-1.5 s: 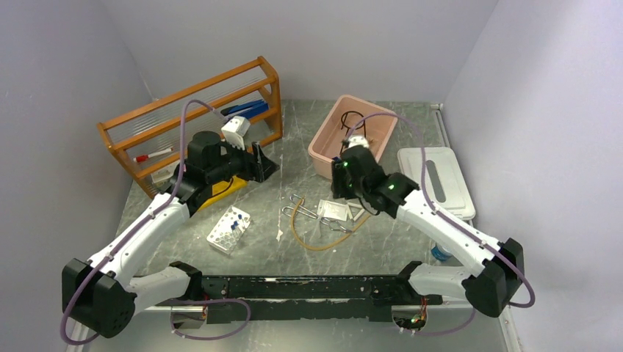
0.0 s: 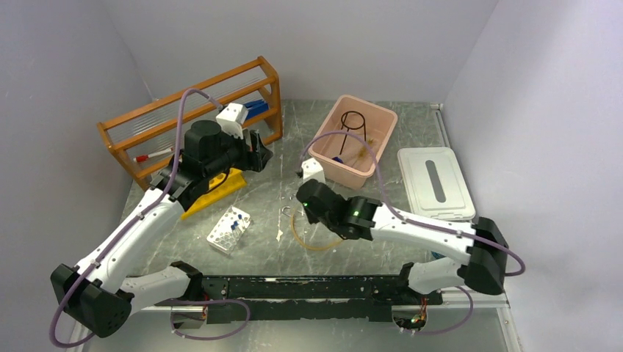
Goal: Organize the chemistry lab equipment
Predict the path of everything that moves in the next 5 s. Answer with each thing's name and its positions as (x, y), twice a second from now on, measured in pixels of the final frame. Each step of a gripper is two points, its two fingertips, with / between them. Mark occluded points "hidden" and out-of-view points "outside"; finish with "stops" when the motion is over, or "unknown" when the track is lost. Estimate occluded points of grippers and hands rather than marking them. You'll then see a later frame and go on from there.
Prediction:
tan rubber tubing: (325, 229) (325, 229) (325, 229) (325, 229) (325, 229) (325, 229) (325, 229) (325, 229) (322, 218) (320, 170) (342, 149)
robot's left gripper: (251, 147)/(272, 153) (251, 138)/(272, 145) (254, 147)/(275, 155) (257, 148)/(277, 156) (256, 148)/(276, 156) (230, 142)/(255, 146) (228, 142)/(253, 145) (229, 142)/(254, 145) (224, 141)/(250, 144) stops
robot's right gripper: (308, 203)/(308, 203) (329, 136)/(330, 136) (329, 147)/(330, 147) (327, 154)/(333, 153) (331, 141)/(341, 141) (304, 198)/(314, 194) (299, 242)/(309, 235) (302, 244)/(303, 244) (293, 203)/(293, 203) (314, 130)/(314, 130) (355, 83)/(355, 83)

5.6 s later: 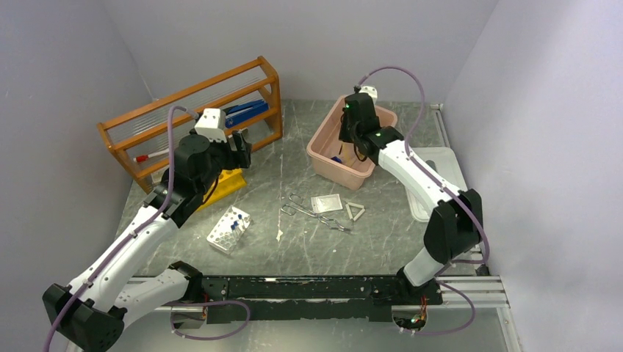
white clay triangle: (354, 210) (354, 210) (354, 210) (354, 210) (354, 210) (355, 210) (361, 212) (367, 214) (371, 185) (369, 145) (336, 149)
robot's left gripper: (224, 142)/(250, 144) (225, 142)/(250, 144) (231, 143)/(256, 147) (244, 144)/(267, 150) stops
robot's right gripper: (345, 130)/(345, 130) (335, 145)/(337, 146) (334, 130)/(344, 133) (370, 177)/(381, 181) (362, 211)/(372, 216) (362, 211)/(367, 214) (371, 213)/(374, 215) (372, 214)/(373, 214) (398, 178)/(398, 178) (369, 133)/(369, 134) (332, 141)/(332, 141)

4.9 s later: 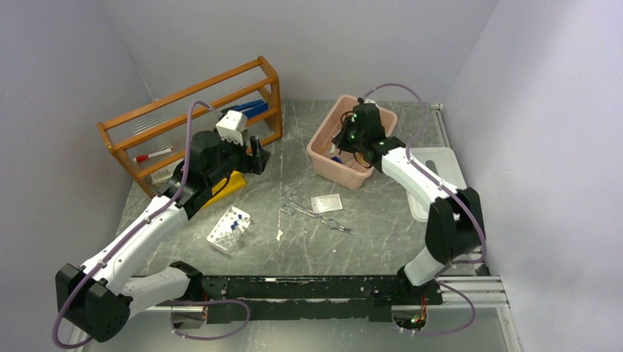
metal crucible tongs: (313, 214) (313, 214) (313, 214) (313, 214) (313, 214) (313, 214) (313, 215) (308, 213) (299, 207) (287, 196) (279, 184)
robot's left gripper: (248, 146)/(269, 153) (248, 147)/(270, 154) (248, 147)/(270, 154) (246, 145)/(268, 152) (246, 146)/(268, 152) (246, 146)/(268, 153) (246, 146)/(268, 153) (246, 146)/(268, 153) (238, 155)/(264, 154) (262, 179)/(282, 176) (275, 179)/(280, 178)
robot's right gripper: (336, 141)/(336, 141) (330, 149)/(333, 150) (334, 137)/(347, 140) (323, 187)/(338, 184) (337, 221)/(354, 218) (331, 233)/(346, 229) (323, 246)/(334, 241) (328, 243)/(329, 243) (313, 235)/(313, 235) (296, 221)/(296, 221) (289, 216)/(289, 215)

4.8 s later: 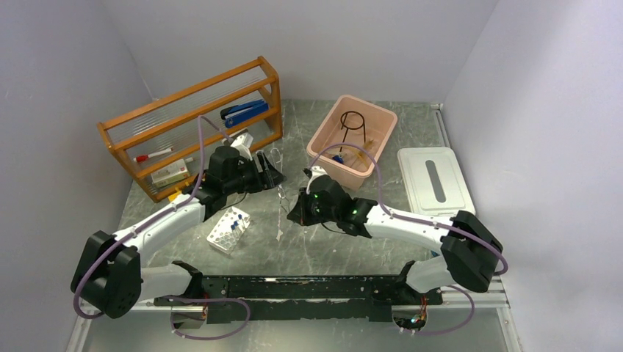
metal crucible tongs: (280, 189) (277, 176) (280, 170) (284, 171) (330, 138) (359, 141) (364, 147) stops
robot's left gripper: (270, 181)/(285, 178) (281, 173)/(281, 173) (284, 165)/(284, 165) (284, 164)/(288, 166) (266, 151)/(283, 157) (258, 153)/(277, 160) (257, 153)/(276, 160) (257, 155)/(276, 162) (259, 156)/(277, 163) (259, 157)/(278, 164) (254, 156)/(274, 162)
robot's right gripper: (290, 216)/(290, 216) (286, 214)/(290, 213) (278, 187)/(290, 184) (276, 178)/(276, 178) (316, 148)/(316, 148) (363, 137)/(363, 137) (367, 145)/(367, 146) (366, 147)/(367, 147) (365, 143)/(368, 144) (365, 130)/(371, 132) (325, 158)/(341, 156)

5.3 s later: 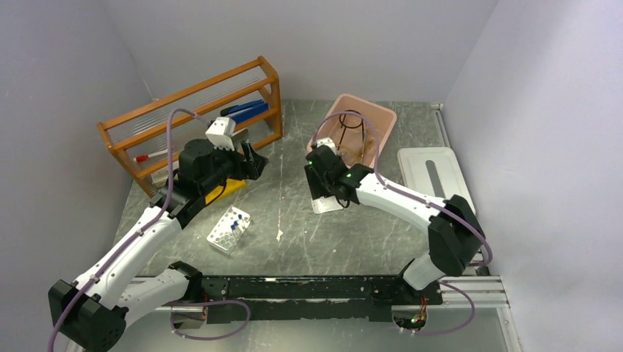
white wire gauze square: (326, 203) (326, 203) (327, 202) (331, 190) (340, 162) (348, 134) (341, 146) (335, 153) stops
robot's left gripper: (245, 156)/(266, 159) (245, 156)/(266, 159) (245, 156)/(266, 159) (248, 158)/(268, 161) (249, 158)/(268, 161) (248, 158)/(268, 161) (248, 158)/(268, 160) (248, 158)/(268, 161) (261, 159)/(278, 166) (268, 160)/(283, 170) (268, 160)/(283, 170)
robot's right gripper: (316, 190)/(333, 185) (332, 206)/(351, 206) (330, 200)/(344, 202) (332, 200)/(332, 200) (326, 178)/(326, 178) (359, 133)/(359, 133) (348, 152)/(349, 152) (342, 143)/(353, 146) (396, 142)/(414, 151) (406, 188)/(423, 200) (391, 188)/(398, 193)

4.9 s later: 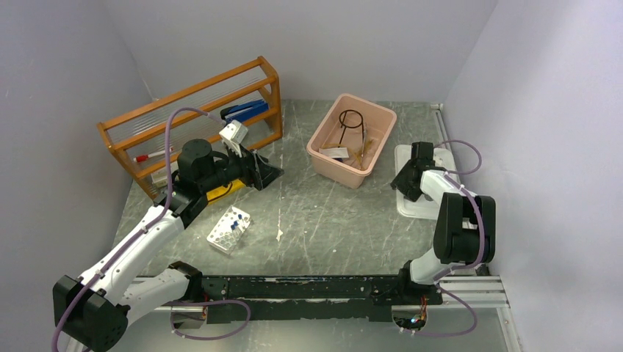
white bin lid: (427, 181) (417, 180) (417, 180) (417, 171) (409, 160) (399, 161) (386, 145) (368, 118) (357, 105) (359, 117) (358, 127)
robot's left gripper: (268, 160)/(283, 170) (268, 160)/(283, 170) (269, 161)/(283, 170) (296, 179)/(310, 187) (337, 173)/(352, 176) (368, 179)/(382, 183) (378, 180)/(381, 181) (353, 145)/(356, 145) (335, 125)/(337, 124) (337, 136)/(339, 135) (326, 137)/(332, 135)
robot's right gripper: (394, 188)/(404, 196) (382, 182)/(389, 186) (388, 179)/(388, 179) (391, 163)/(392, 164) (388, 153)/(389, 154) (378, 156)/(379, 157) (376, 154)/(377, 155) (382, 130)/(392, 138) (385, 136)/(397, 145) (378, 146)/(388, 153) (374, 151)/(383, 157)

